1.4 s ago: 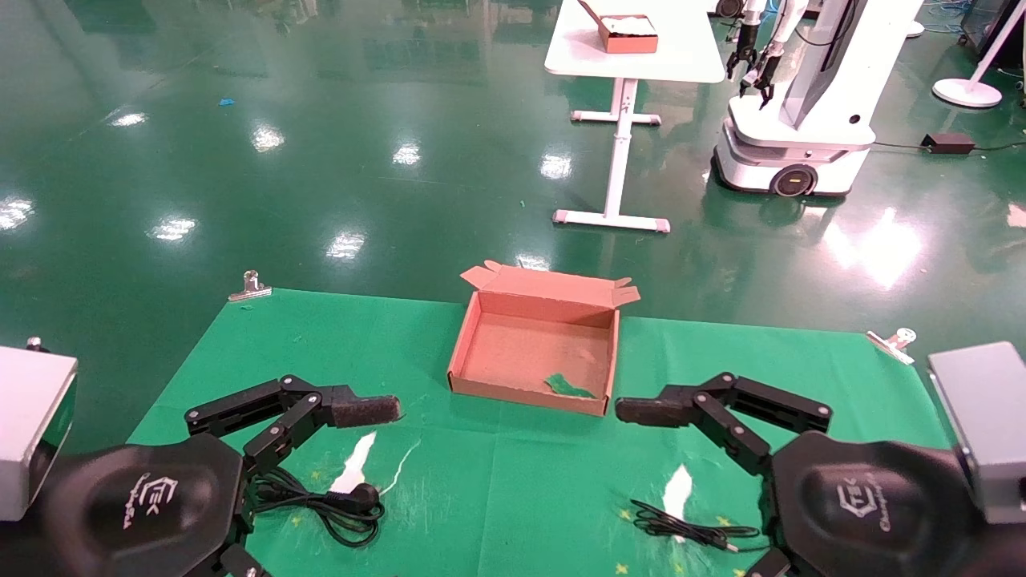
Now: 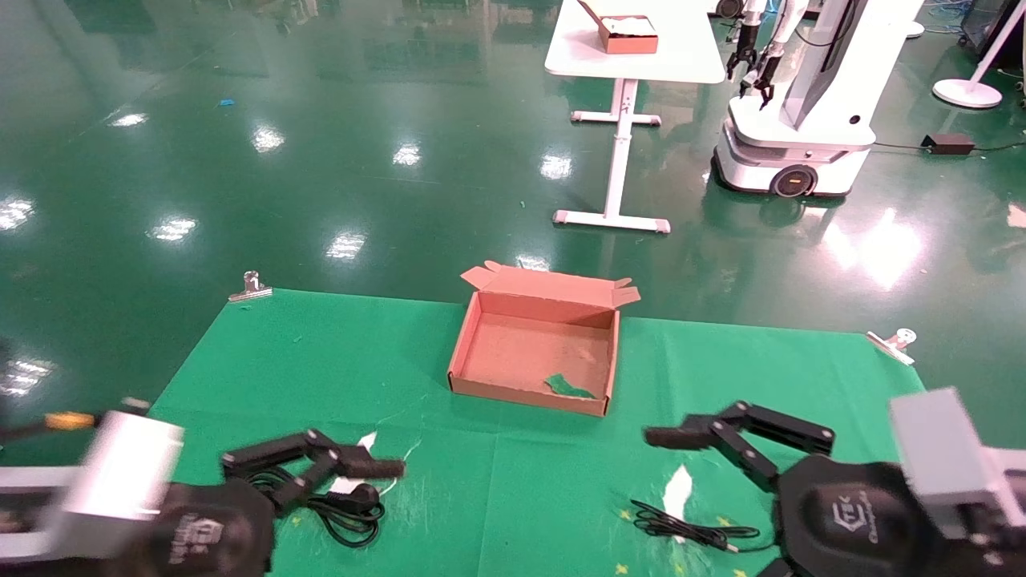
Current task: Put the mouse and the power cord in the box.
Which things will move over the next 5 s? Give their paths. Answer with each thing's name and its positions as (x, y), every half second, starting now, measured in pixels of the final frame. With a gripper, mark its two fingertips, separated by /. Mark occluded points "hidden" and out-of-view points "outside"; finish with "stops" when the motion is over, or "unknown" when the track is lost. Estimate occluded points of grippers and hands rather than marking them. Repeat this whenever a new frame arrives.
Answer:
black wired mouse: (747, 527) (747, 527) (747, 527) (747, 527) (747, 527) (745, 526) (743, 522) (760, 489) (660, 357) (540, 311) (534, 353)
bundled black power cord: (319, 506) (319, 506) (319, 506) (319, 506) (319, 506) (319, 506) (320, 503) (315, 483) (379, 324) (446, 193) (442, 256)
robot's left gripper: outside/(396, 476) (345, 540)/(353, 464) (311, 527)/(321, 461) (294, 527)/(306, 463) (282, 532)/(294, 468) (287, 526)/(297, 473) (294, 513)/(299, 484) (292, 493)/(294, 482) (341, 346)/(339, 337) (426, 228)/(422, 220) (419, 276)/(416, 268)
robot's right gripper: (654, 541)/(662, 430) (694, 516)/(702, 443) (705, 533)/(702, 467) (715, 543)/(710, 476) (716, 541)/(712, 476) (712, 535)/(709, 481) (707, 522)/(705, 494) (710, 478)/(710, 470) (688, 303)/(689, 297) (560, 284)/(562, 279) (546, 333)/(548, 327)

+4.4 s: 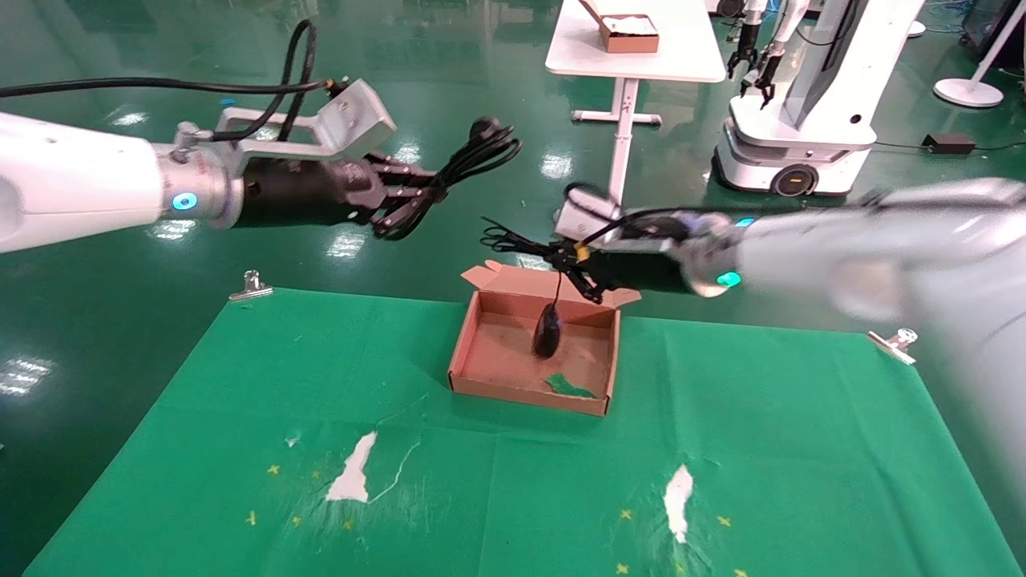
black wired mouse: (542, 301) (531, 351) (545, 361) stops
bundled black power cord: (447, 176) (439, 258) (454, 248) (514, 282) (541, 298) (536, 319) (533, 332) stops
robot's left gripper: (421, 230)/(418, 222) (420, 272)/(418, 264) (441, 269)/(439, 260) (527, 312)/(527, 303) (514, 297)/(513, 289) (514, 300)/(510, 288) (525, 340)/(511, 311) (515, 372)/(489, 320) (474, 417)/(447, 339) (401, 543)/(394, 412) outside/(379, 443)
robot's right gripper: (572, 271)/(574, 265) (543, 333)/(545, 327) (597, 285)/(603, 272) (690, 191)/(708, 154) (690, 200)/(717, 143) (684, 205)/(714, 144) (650, 225)/(687, 167) (629, 255)/(669, 196) (619, 329)/(653, 255) (622, 515)/(635, 388) outside/(632, 435)

